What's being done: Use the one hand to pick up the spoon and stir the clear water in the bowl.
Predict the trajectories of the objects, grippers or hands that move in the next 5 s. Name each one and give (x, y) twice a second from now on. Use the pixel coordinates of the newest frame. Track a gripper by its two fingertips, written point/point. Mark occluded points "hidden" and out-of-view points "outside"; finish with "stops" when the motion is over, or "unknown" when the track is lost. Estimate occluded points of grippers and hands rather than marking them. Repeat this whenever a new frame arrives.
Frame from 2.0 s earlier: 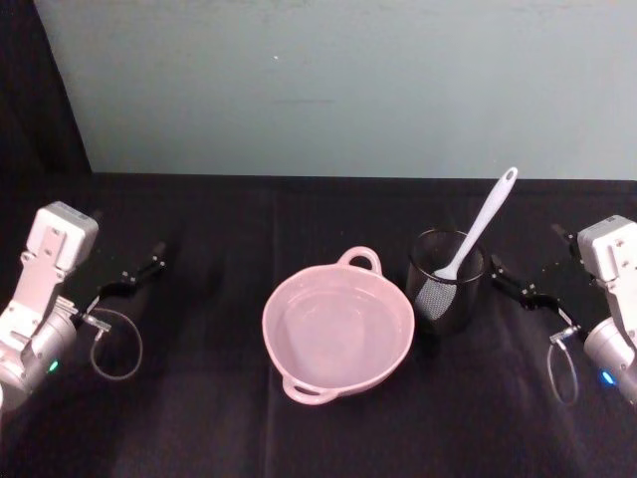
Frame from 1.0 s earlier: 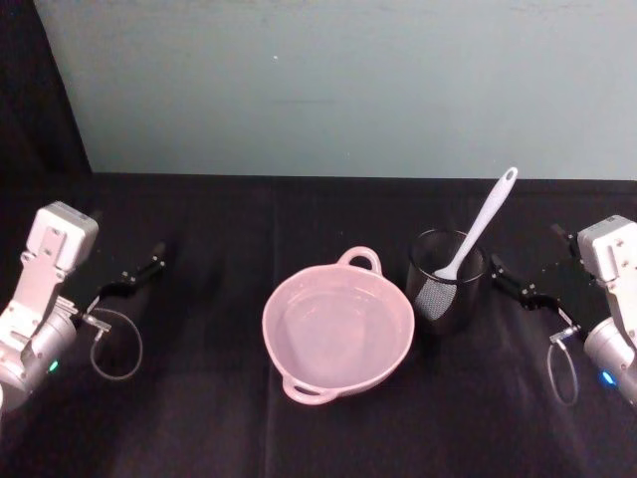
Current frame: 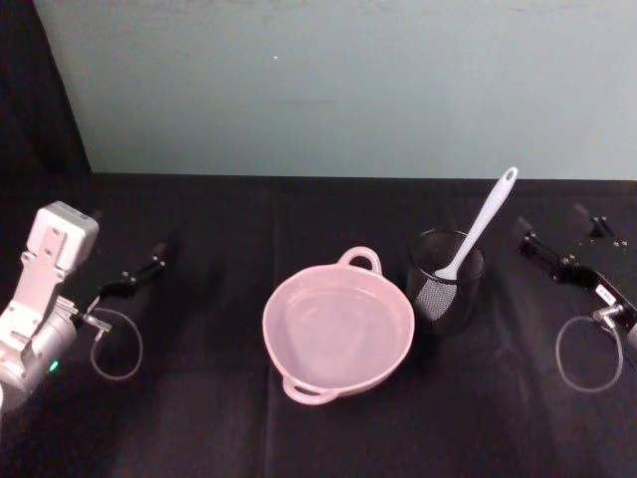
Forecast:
white silicone spatula: (467, 246) (467, 246) (467, 246) (467, 246) (467, 246) (467, 246) (465, 245) (463, 244) (476, 229) (479, 179) (445, 152)
robot's right gripper: (517, 227)/(569, 214) (494, 207)/(529, 211) (474, 191)/(505, 200) (468, 195)/(501, 203) (461, 200)/(495, 206) (462, 200)/(493, 205) (470, 201)/(486, 204) (478, 204)/(483, 205) (488, 188)/(494, 187) (485, 134)/(491, 132) (448, 102)/(455, 99)

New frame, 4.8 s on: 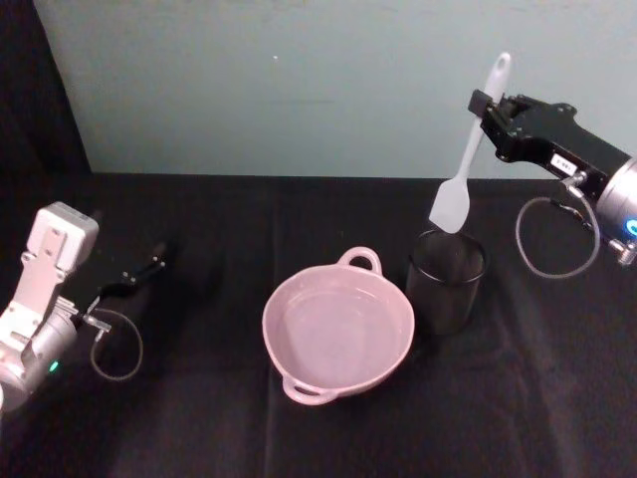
white silicone spatula: (472, 145) (404, 162) (354, 216) (330, 248) (323, 255) (322, 255) (322, 254) (322, 260) (317, 279) (298, 275) (305, 257)
robot's right gripper: (471, 102)/(478, 98) (394, 129)/(400, 124) (336, 188)/(342, 182) (316, 221)/(321, 215) (311, 225)/(316, 219) (311, 224)/(316, 218) (311, 224)/(316, 218) (309, 232)/(314, 225) (311, 250)/(317, 243) (276, 252)/(281, 246) (287, 225)/(292, 219)

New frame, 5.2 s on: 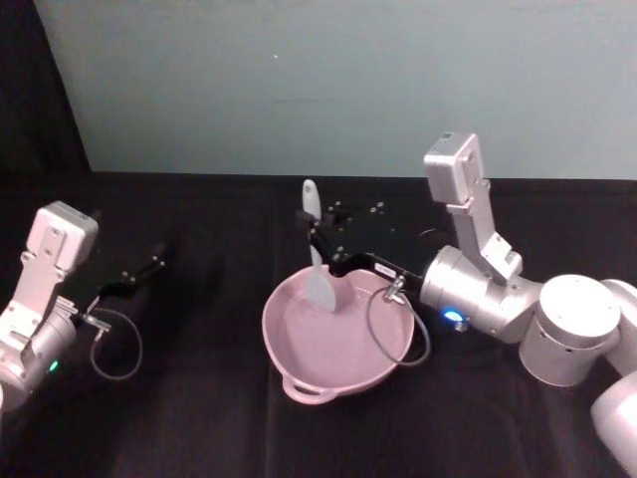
white silicone spatula: (316, 247) (355, 250) (332, 273) (310, 284) (299, 251) (344, 239) (344, 273) (291, 285) (321, 270) (352, 255) (354, 262)
robot's right gripper: (306, 219)/(311, 213) (344, 223)/(350, 217) (338, 248)/(344, 242) (286, 261)/(292, 254) (286, 220)/(291, 214) (335, 209)/(341, 203) (330, 246)/(335, 239) (271, 256)/(276, 250) (280, 219)/(286, 213) (339, 211)/(345, 206) (336, 240)/(342, 234)

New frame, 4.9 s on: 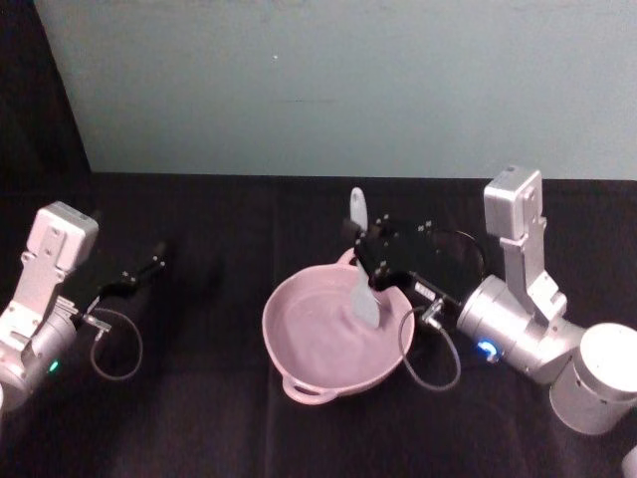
white silicone spatula: (362, 260) (319, 271) (312, 268) (358, 244) (347, 277) (297, 277) (322, 252) (311, 259) (300, 266) (289, 273) (317, 256)
robot's right gripper: (345, 230)/(352, 225) (287, 261)/(293, 255) (287, 225)/(293, 220) (344, 210)/(351, 205) (331, 246)/(337, 240) (278, 246)/(283, 240) (307, 218)/(313, 213) (347, 226)/(353, 221) (301, 263)/(307, 257) (266, 243)/(272, 237) (315, 215)/(321, 209)

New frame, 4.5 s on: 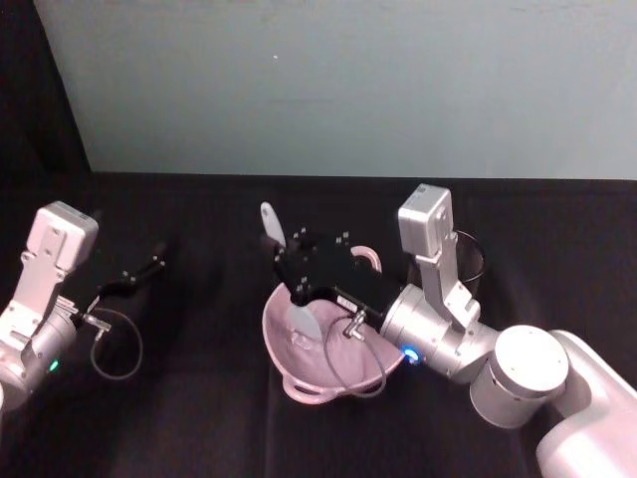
white silicone spatula: (289, 273) (317, 256) (346, 239) (393, 197) (461, 184) (488, 180) (481, 196) (467, 223) (465, 238) (465, 245) (465, 249)
robot's right gripper: (266, 243)/(272, 237) (315, 215)/(321, 209) (338, 210)/(344, 205) (389, 154)/(397, 149) (485, 130)/(493, 128) (500, 128)/(507, 129) (495, 148)/(501, 149) (479, 177)/(485, 178) (478, 193)/(484, 194) (478, 202)/(484, 203) (475, 200)/(486, 202)

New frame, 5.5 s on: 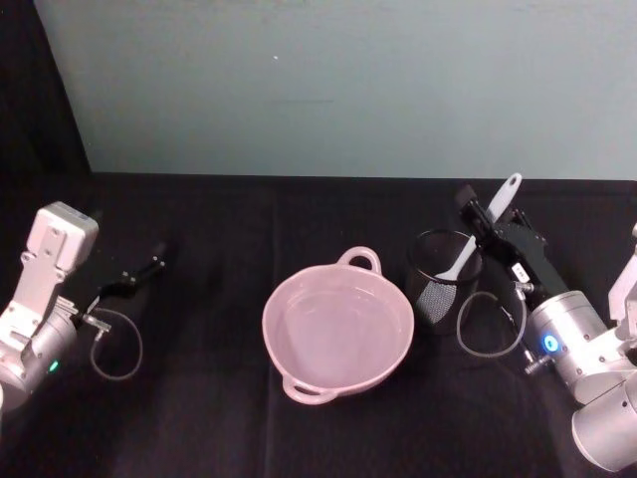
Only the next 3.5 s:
robot's right gripper: (463, 196)/(494, 202) (457, 196)/(501, 204) (475, 221)/(531, 220) (480, 247)/(543, 238) (527, 277)/(599, 265) (560, 305)/(632, 297) stops

